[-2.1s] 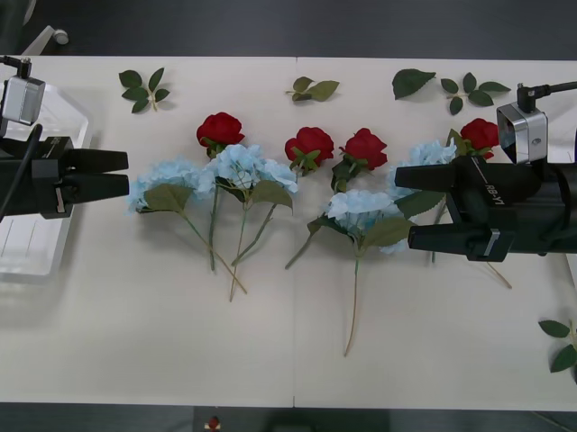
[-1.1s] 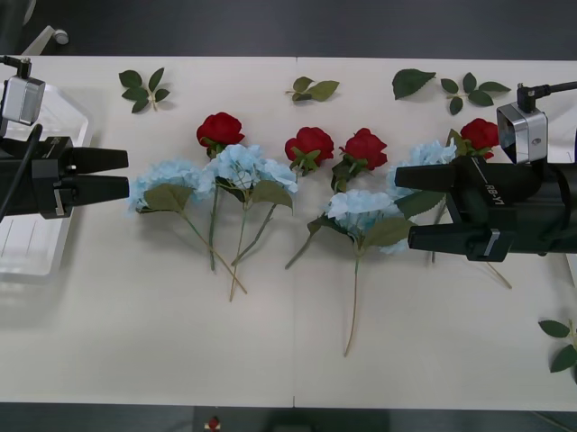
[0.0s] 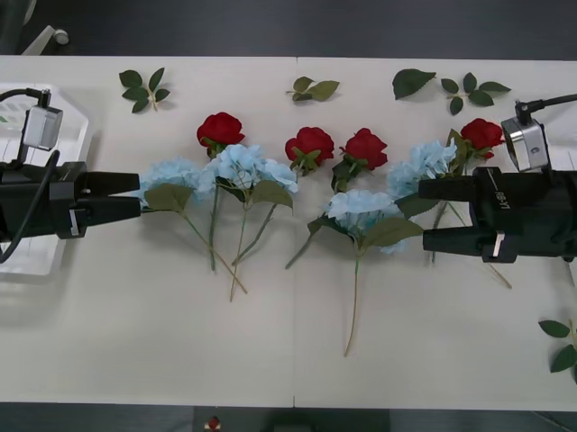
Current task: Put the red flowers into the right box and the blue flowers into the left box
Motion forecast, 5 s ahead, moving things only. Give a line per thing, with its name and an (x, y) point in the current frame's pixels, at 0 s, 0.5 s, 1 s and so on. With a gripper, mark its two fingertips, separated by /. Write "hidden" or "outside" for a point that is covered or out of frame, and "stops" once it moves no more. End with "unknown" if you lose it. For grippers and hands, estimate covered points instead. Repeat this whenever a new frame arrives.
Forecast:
blue hydrangea flower: (175, 193) (175, 193) (175, 193) (175, 193) (175, 193) (175, 193) (175, 193) (182, 190) (192, 180) (173, 163) (83, 115)
blue hydrangea flower: (250, 185) (250, 185) (250, 185) (250, 185) (250, 185) (250, 185) (250, 185) (252, 186) (261, 191) (273, 200) (273, 200)
red rose: (218, 149) (218, 149) (218, 149) (218, 149) (218, 149) (218, 149) (218, 149) (220, 148) (229, 148) (241, 151) (240, 151)
red rose: (302, 162) (302, 162) (302, 162) (302, 162) (302, 162) (302, 162) (302, 162) (303, 163) (308, 167) (316, 174) (316, 174)
red rose: (469, 158) (469, 158) (469, 158) (469, 158) (469, 158) (468, 158) (466, 159) (469, 167) (471, 172) (492, 147) hidden
robot's left gripper: (137, 205)/(138, 183) (118, 155)/(106, 139) (107, 179)/(87, 179) (146, 216)/(108, 206) (169, 229)/(122, 224) (183, 222)/(132, 223) (205, 215)/(158, 216) (222, 206)/(183, 206) (212, 207)/(211, 207) (179, 203)/(179, 203) (73, 127)/(72, 127)
robot's right gripper: (422, 236)/(416, 191) (447, 201)/(457, 201) (463, 181)/(492, 213) (497, 158)/(533, 199) (473, 148)/(511, 183) (468, 159)/(511, 183) (438, 162)/(478, 183) (458, 171)/(488, 186) (473, 178)/(473, 178) (471, 157)/(472, 158) (565, 133)/(566, 133)

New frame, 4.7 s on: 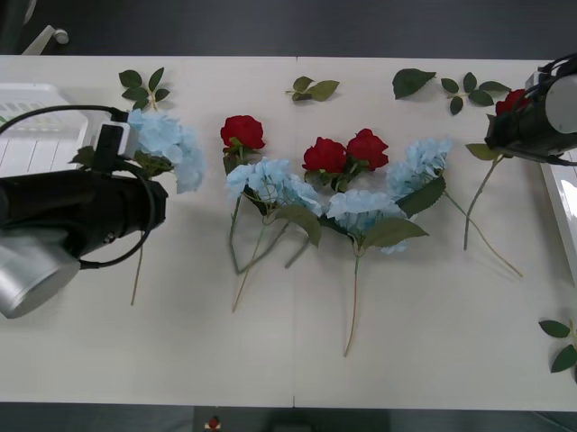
blue hydrangea flower: (155, 160) (35, 85) hidden hidden (15, 155) stops
robot's left gripper: (151, 193)/(150, 193) (9, 107)/(9, 107) outside outside outside (61, 160)/(12, 149) (181, 174)/(144, 161) (236, 171)/(199, 157) (240, 170)/(203, 151) (237, 172)/(222, 165) (231, 166)/(231, 166)
robot's right gripper: (502, 147)/(503, 147) outside outside outside outside outside (562, 150)/outside (483, 216)/(521, 192) (446, 226)/(483, 203) (426, 222)/(463, 199) (424, 213)/(444, 202)

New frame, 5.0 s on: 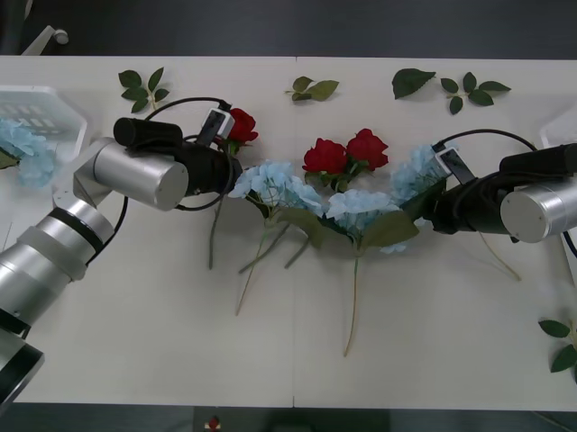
red rose: (232, 144) (186, 106) (193, 127) (209, 139) (256, 117) (293, 95) (313, 76) (327, 70) (332, 70) (337, 69) (341, 70)
robot's left gripper: (231, 166)/(231, 166) (185, 130)/(185, 130) (159, 152)/(158, 152) (199, 182)/(199, 182) (253, 170)/(253, 170) (292, 136)/(292, 136) (315, 111)/(315, 111) (334, 115)/(334, 115) (339, 115)/(339, 115) (345, 115)/(345, 114) (346, 115)/(343, 113)
robot's right gripper: (424, 213)/(444, 202) (430, 208)/(438, 204) (415, 215)/(452, 195) (445, 196)/(483, 180) (461, 205)/(485, 188) (444, 269)/(449, 225) (383, 275)/(387, 238) (360, 236)/(364, 205) (314, 230)/(323, 204) (316, 219)/(321, 207) (319, 212)/(319, 211)

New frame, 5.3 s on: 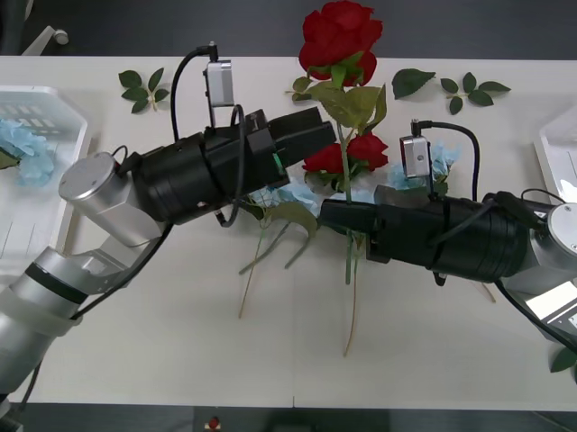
blue hydrangea flower: (270, 202) (270, 202) (270, 202) (270, 202) (270, 202) (270, 202) (270, 202) (270, 201) (261, 195) (193, 145) (41, 41)
red rose: (343, 71) (415, 56) (563, 63) hidden hidden hidden hidden (575, 164) stops
robot's left gripper: (333, 126)/(322, 114) (200, 190)/(202, 160) (162, 198)/(149, 184) (209, 188)/(173, 184) (230, 229)/(188, 221) (233, 251)/(189, 236) (266, 231)/(221, 224) (274, 244)/(233, 232) (255, 238)/(251, 237) (222, 198)/(222, 198) (41, 83)/(41, 83)
robot's right gripper: (320, 207)/(320, 206) (393, 182)/(393, 181) (566, 173)/(566, 173) outside outside outside outside (502, 238)/(529, 214) (431, 251)/(458, 226) (412, 219)/(441, 201) (424, 210)/(431, 206)

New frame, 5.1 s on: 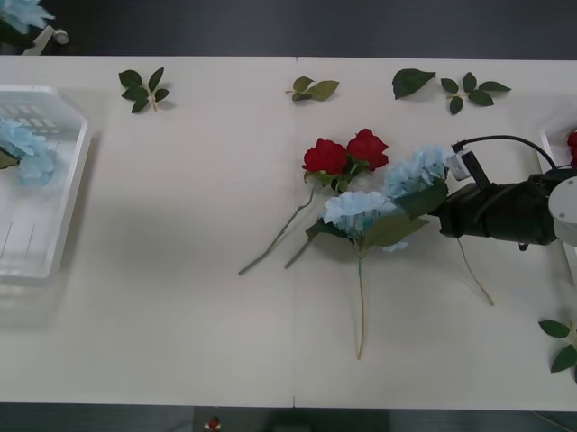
blue hydrangea flower: (11, 20) hidden (2, 162) stops
blue hydrangea flower: (422, 187) (448, 168) (478, 134) (441, 114) (373, 99) (316, 78) (299, 78) (294, 77) (279, 77) (229, 69) (83, 35)
robot's left gripper: outside outside outside outside (141, 183)/(120, 167) (250, 238)/(239, 198) (316, 266)/(302, 226) (330, 229)/(325, 218) (333, 217)/(333, 216) (266, 208)/(266, 207) (106, 164)/(106, 164)
robot's right gripper: (427, 208)/(429, 207) (439, 199)/(440, 199) (482, 160)/(482, 160) (441, 154)/(441, 154) (350, 123)/(350, 123) (304, 113)/(304, 113) (281, 112)/(281, 112) (280, 113)/(281, 112) (279, 113)/(282, 112) (272, 113)/(289, 108) (339, 142)/(349, 141)

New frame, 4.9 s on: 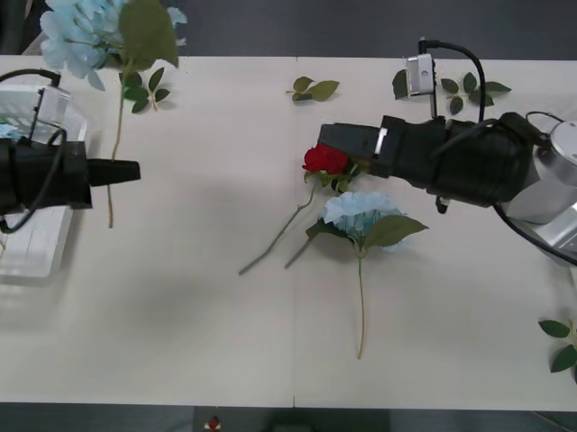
blue hydrangea flower: (363, 229) (363, 229) (363, 229) (363, 229) (362, 229) (359, 230) (358, 221) (366, 184) (369, 143) (331, 141) (294, 148)
blue hydrangea flower: (112, 41) hidden hidden (2, 112) (51, 143) (101, 173) stops
robot's left gripper: (138, 170)/(138, 170) outside outside outside outside outside (44, 172)/(19, 163) (142, 174)/(116, 163) (195, 214)/(179, 192) (223, 265)/(223, 233) (283, 288)/(282, 256)
robot's right gripper: (320, 130)/(331, 128) (391, 203)/(411, 207) (388, 249)/(435, 251) (357, 267)/(409, 267) (334, 265)/(382, 268) (339, 260)/(369, 262) (351, 259)/(351, 259) (362, 233)/(363, 233) (366, 181)/(366, 181) (324, 183)/(325, 183) (282, 190)/(282, 190)

